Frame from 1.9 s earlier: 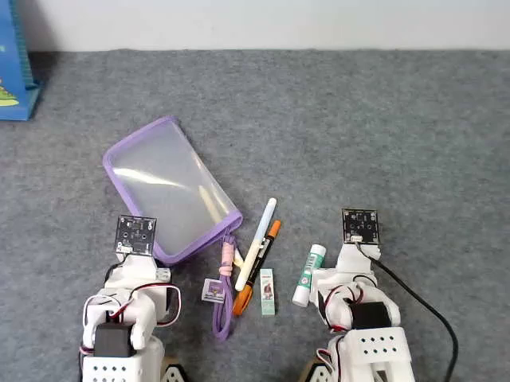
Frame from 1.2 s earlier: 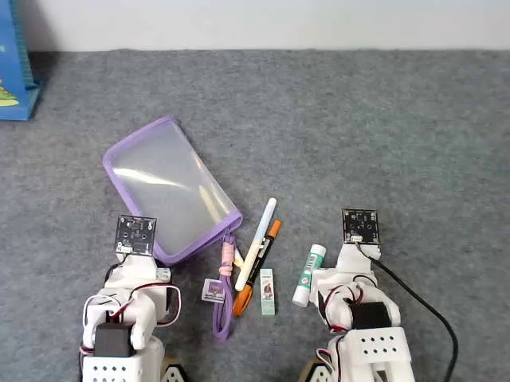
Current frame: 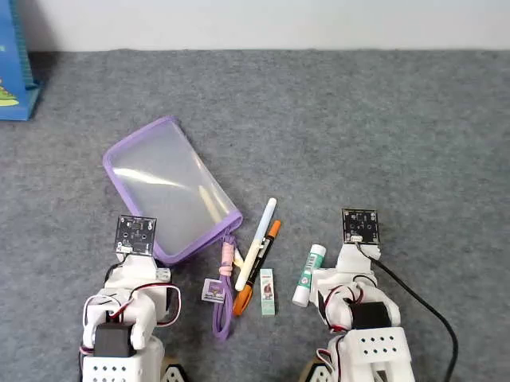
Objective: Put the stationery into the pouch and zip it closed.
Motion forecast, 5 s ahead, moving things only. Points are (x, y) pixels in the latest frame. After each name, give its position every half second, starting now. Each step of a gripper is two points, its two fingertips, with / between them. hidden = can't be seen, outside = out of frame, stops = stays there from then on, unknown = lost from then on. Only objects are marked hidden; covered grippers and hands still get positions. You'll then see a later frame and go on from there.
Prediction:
translucent purple zip pouch: (172, 189) (172, 189) (172, 189) (172, 189) (172, 189) (172, 189) (172, 189) (172, 190) (173, 193) (184, 197) (196, 186)
right gripper: (333, 264)/(340, 263) (318, 266)/(326, 263) (303, 237)/(314, 232) (267, 237)/(286, 227) (230, 246)/(257, 236) (222, 249)/(247, 240) (220, 250)/(241, 243) (223, 250)/(237, 244) (226, 243)/(237, 238) (233, 220)/(245, 214) (248, 173)/(265, 165)

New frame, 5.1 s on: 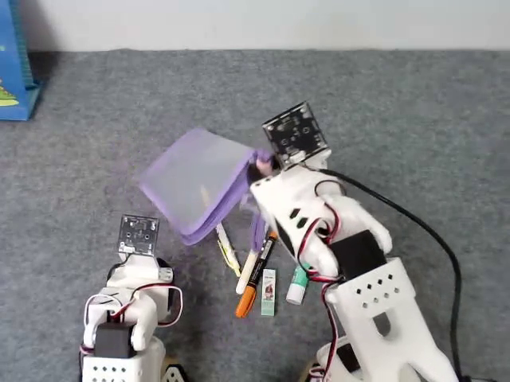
translucent purple zip pouch: (198, 184) (241, 139) (250, 110) (242, 127) (210, 157) (225, 166) (233, 173) (242, 181) (227, 170) (220, 167) (223, 171)
left gripper: (149, 258)/(156, 258) (138, 240)/(145, 239) (83, 235)/(90, 233) (80, 236)/(86, 235) (77, 238)/(84, 236) (75, 234)/(86, 230) (97, 215)/(125, 213) (119, 196)/(163, 197) (175, 213)/(209, 228) (153, 218)/(192, 226) (137, 214)/(181, 220)
right gripper: (251, 163)/(269, 155) (261, 92)/(279, 82) (262, 41)/(280, 31) (236, 66)/(250, 52) (175, 146)/(185, 129) (195, 204)/(206, 189) (204, 210)/(215, 196) (213, 216)/(224, 202) (200, 200)/(212, 184) (202, 201)/(214, 187) (203, 211)/(216, 197)

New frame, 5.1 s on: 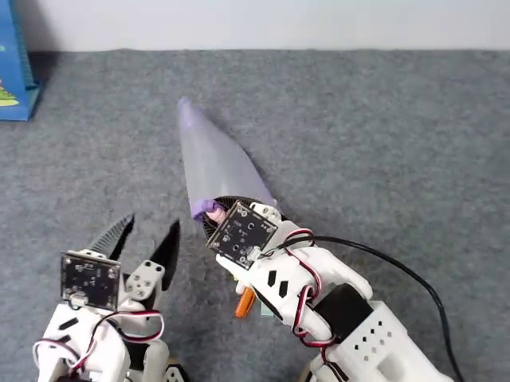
translucent purple zip pouch: (223, 172) (225, 181) (223, 182) (224, 184) (226, 187) (227, 189) (222, 190) (234, 191) (239, 198) (248, 203) (237, 205)
left gripper: (134, 213)/(178, 219) (156, 216)/(198, 227) (160, 216)/(199, 228) (165, 214)/(202, 227) (171, 212)/(207, 225) (177, 211)/(211, 224) (180, 212)/(193, 218) (181, 216)/(187, 220) (166, 214)/(178, 218) (178, 220)/(208, 230) (176, 225)/(184, 235)
right gripper: (203, 213)/(216, 199) (198, 212)/(210, 199) (198, 209)/(210, 196) (201, 212)/(213, 199) (206, 218)/(218, 204) (211, 223)/(223, 208) (207, 229)/(218, 215) (225, 233)/(237, 219) (268, 232)/(283, 219) (268, 234)/(283, 222) (273, 238)/(288, 226)

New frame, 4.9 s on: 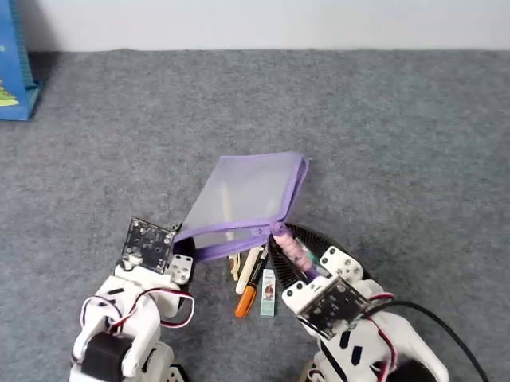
translucent purple zip pouch: (244, 205) (209, 207) (174, 209) (167, 209) (167, 209) (167, 209) (173, 210) (176, 204) (179, 203) stops
green and white glue stick: (302, 273) (302, 273) (302, 273) (302, 273) (301, 273) (303, 274) (301, 236) (250, 217) (217, 199) (188, 181) (194, 206)
left gripper: (182, 225)/(190, 236) (151, 223)/(161, 232) (120, 220)/(131, 228) (114, 220)/(125, 227) (114, 220)/(125, 227) (114, 220)/(125, 227) (119, 219)/(129, 227) (122, 202)/(131, 207) (127, 198)/(136, 202) stops
right gripper: (270, 236)/(284, 224) (286, 244)/(304, 233) (301, 252)/(323, 243) (299, 252)/(327, 248) (294, 258)/(319, 256) (295, 258)/(313, 257) (284, 229)/(310, 220) (235, 213)/(260, 196) (202, 195)/(226, 177) (174, 177)/(198, 159) (195, 178)/(224, 154)

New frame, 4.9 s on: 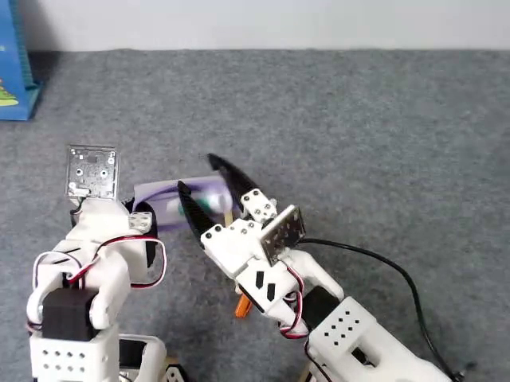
translucent purple zip pouch: (182, 203) (178, 203) (168, 205) stops
green and white glue stick: (199, 205) (171, 209) (165, 210) stops
orange and black marker: (259, 269) (259, 269) (259, 269) (259, 269) (265, 270) (279, 274) (260, 228) (206, 197) (170, 174) (174, 197) (168, 201)
small mint green eraser: hidden (268, 292) (268, 292) (268, 292) (273, 294) (288, 300) (287, 300) (287, 300) hidden hidden hidden
left gripper: (133, 197)/(142, 201) (122, 198)/(131, 201) (110, 199)/(119, 202) stops
right gripper: (179, 181)/(209, 154) (257, 162)/(286, 154) (279, 221)/(309, 219) (271, 231)/(294, 230) (271, 236)/(286, 236) (280, 235)/(291, 235) (250, 188)/(265, 180) (198, 165)/(215, 154) (159, 151)/(175, 137) (164, 171)/(184, 148) (227, 185)/(251, 173)

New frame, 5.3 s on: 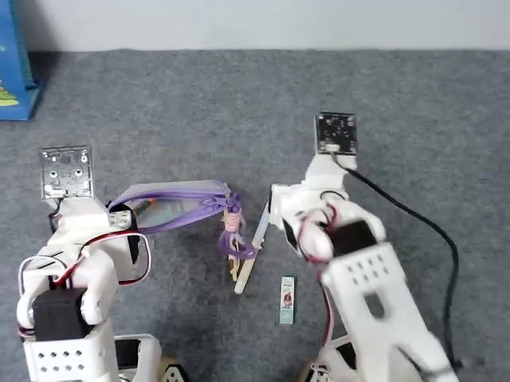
translucent purple zip pouch: (168, 205) (168, 205) (168, 205) (168, 205) (168, 205) (168, 205) (168, 205) (168, 205) (163, 207) (149, 206) (140, 207)
green and white glue stick: (165, 210) (165, 210) (165, 210) (165, 210) (165, 210) (165, 210) (165, 210) (165, 210) (163, 208) (152, 206) (144, 207)
orange and black marker: (161, 199) (161, 199) (161, 199) (161, 199) (161, 199) (161, 199) (161, 199) (161, 199) (142, 213) (133, 213) (124, 213)
pale blue and cream pen: (255, 246) (255, 246) (255, 246) (270, 251) (263, 237) (225, 218) (180, 185) (175, 201) (158, 208) (145, 209) (136, 209)
left gripper: (110, 201)/(119, 204) (110, 201)/(119, 204) (110, 201)/(119, 205) (110, 201)/(119, 205) (110, 201)/(119, 205) (110, 201)/(119, 205) (110, 201)/(119, 205) (110, 201)/(119, 205) (103, 203)/(112, 206) (87, 207)/(96, 209) (79, 209)/(88, 210)
right gripper: (273, 192)/(298, 189) (265, 206)/(287, 207) (262, 209)/(279, 210) (266, 202)/(278, 201) (257, 185)/(272, 181) (221, 178)/(237, 168) (178, 163)/(194, 148) (168, 198)/(180, 177) (217, 194)/(249, 171) (249, 205)/(277, 198) (233, 212)/(260, 207)

